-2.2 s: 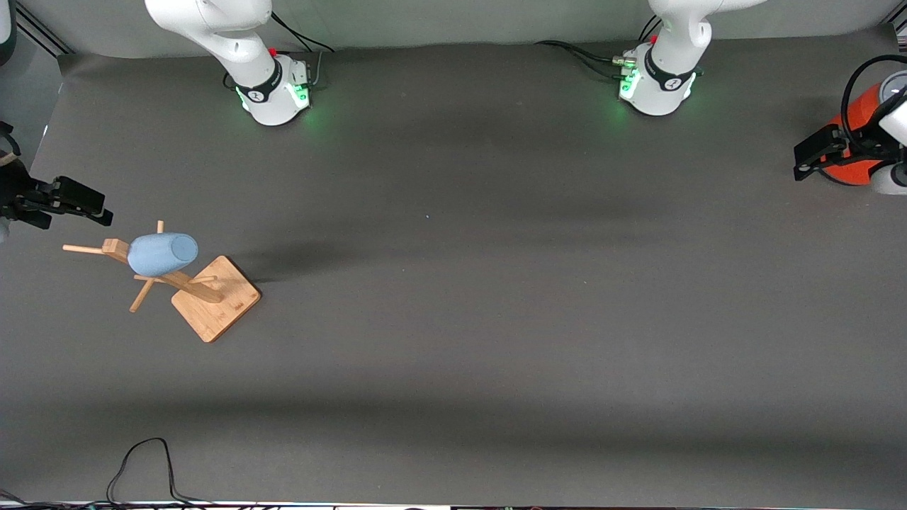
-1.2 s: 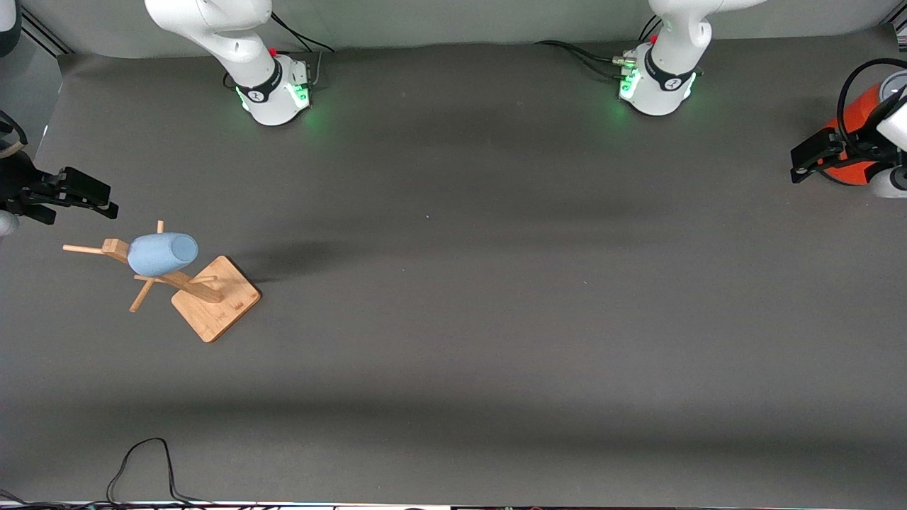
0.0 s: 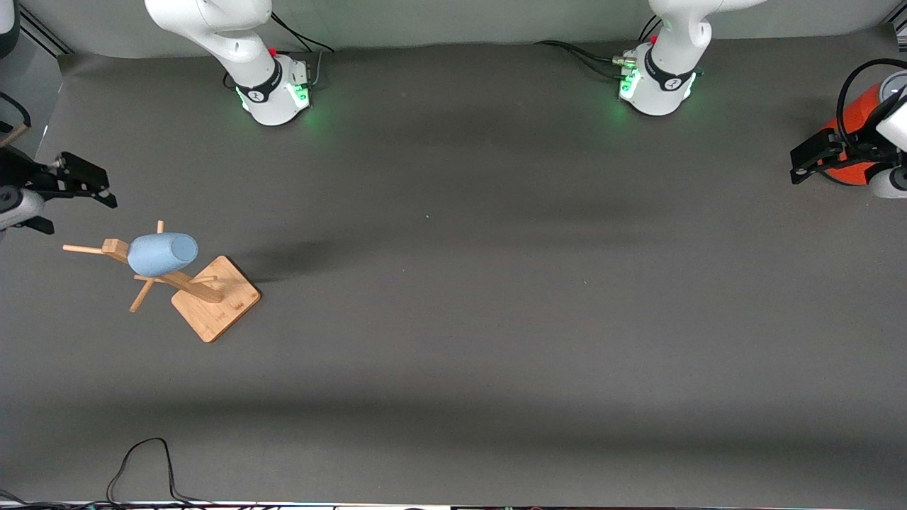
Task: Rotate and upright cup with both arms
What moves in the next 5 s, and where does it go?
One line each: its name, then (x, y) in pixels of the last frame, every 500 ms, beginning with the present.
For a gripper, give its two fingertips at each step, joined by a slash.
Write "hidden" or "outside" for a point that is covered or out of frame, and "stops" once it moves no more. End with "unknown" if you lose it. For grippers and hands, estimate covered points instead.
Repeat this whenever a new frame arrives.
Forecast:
light blue cup: (162, 254) (162, 254) (162, 254) (163, 252) (165, 249) (163, 253) (162, 258) (164, 265) (166, 272) (179, 272) (194, 270)
robot's right gripper: (54, 227)/(112, 204) (53, 241)/(88, 190) (85, 272)/(104, 220) (127, 298)/(141, 249) (147, 293)/(156, 246) (143, 284)/(152, 236) (145, 284)/(153, 236) (159, 296)/(165, 249) (163, 296)/(168, 258) (163, 298)/(168, 259) (185, 297)/(189, 257)

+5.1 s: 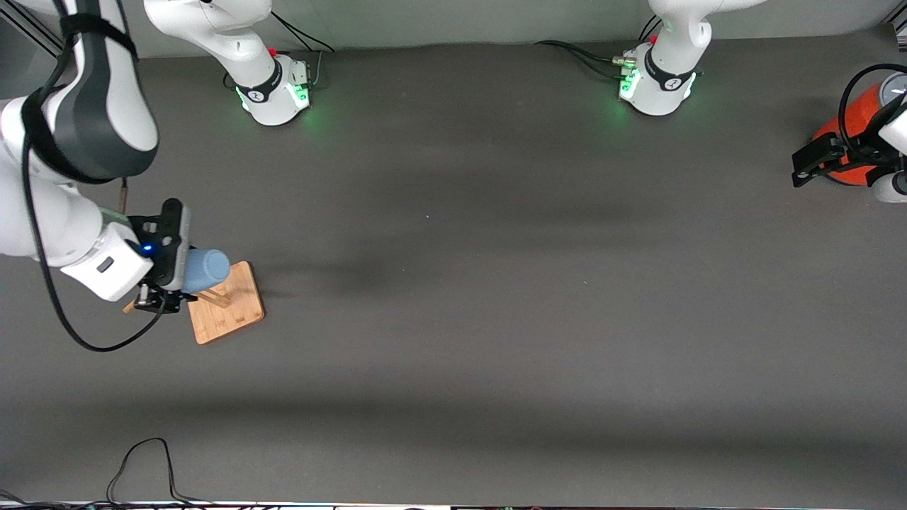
light blue cup: (197, 269) (283, 253) (379, 246) (456, 251) (487, 262) (497, 260) (511, 262) (516, 268) (517, 279) (520, 293) (524, 308)
robot's left gripper: (797, 182)/(867, 181) (798, 183)/(867, 182) (810, 198)/(877, 195) (826, 206)/(889, 200) (793, 229)/(848, 224) (786, 232)/(838, 228) (785, 232)/(838, 228) (789, 233)/(842, 228) (789, 239)/(839, 228) (699, 274)/(742, 249) (561, 292)/(599, 266)
robot's right gripper: (192, 297)/(197, 256) (260, 282)/(266, 240) (367, 266)/(371, 228) (451, 271)/(456, 238) (481, 284)/(486, 255) (491, 280)/(494, 252) (496, 278)/(501, 244) (493, 280)/(499, 245) (403, 276)/(425, 233) (245, 286)/(289, 243) (67, 281)/(131, 255)

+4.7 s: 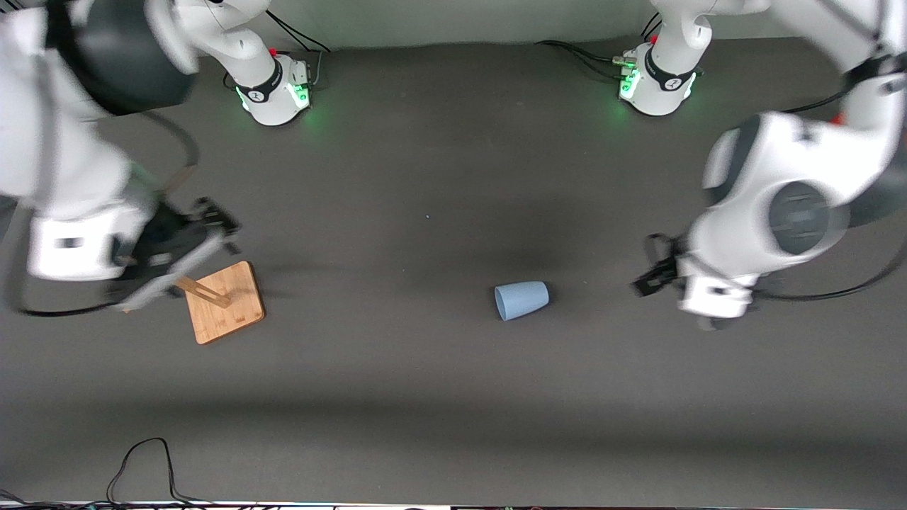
light blue cup: (522, 299) (526, 314) (532, 322) (535, 321) (536, 320) (539, 320) (543, 323) (548, 326) (526, 291) (493, 237) (481, 220)
robot's left gripper: (643, 282)/(684, 254) (523, 292)/(559, 267) (509, 314)/(537, 285) (516, 321)/(544, 292) (511, 328)/(539, 298) (517, 331)/(541, 300) (528, 324)/(540, 308) (534, 300)/(536, 299) (517, 256)/(518, 255) (505, 199)/(507, 199) (500, 200)/(501, 200)
robot's right gripper: (180, 291)/(232, 252) (34, 263)/(96, 248) (27, 238)/(86, 233) (31, 239)/(90, 235) (39, 240)/(96, 236) stops

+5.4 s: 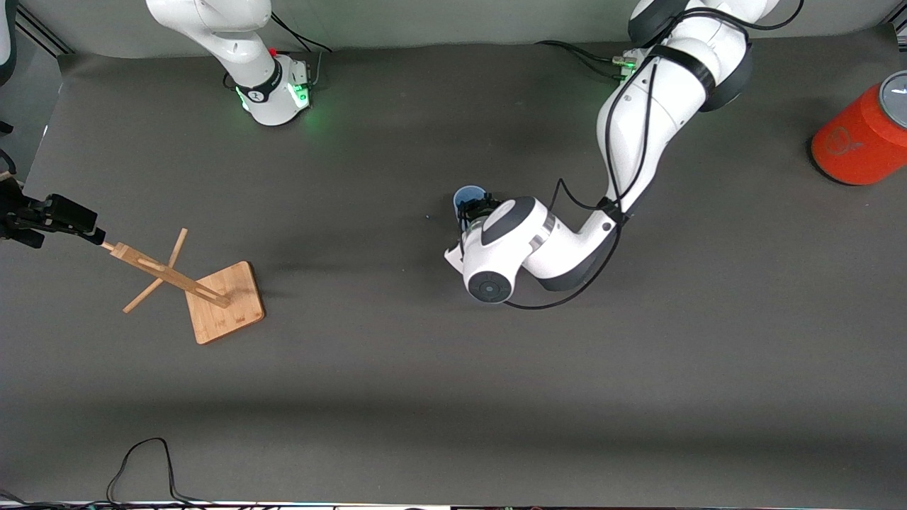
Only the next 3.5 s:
robot's left gripper: (486, 196)/(489, 197) (474, 201)/(504, 201) (485, 223)/(526, 220) (590, 299)/(636, 283) (703, 310)/(756, 292) (815, 238)/(878, 238) (828, 189)/(894, 186) (807, 187)/(871, 187)

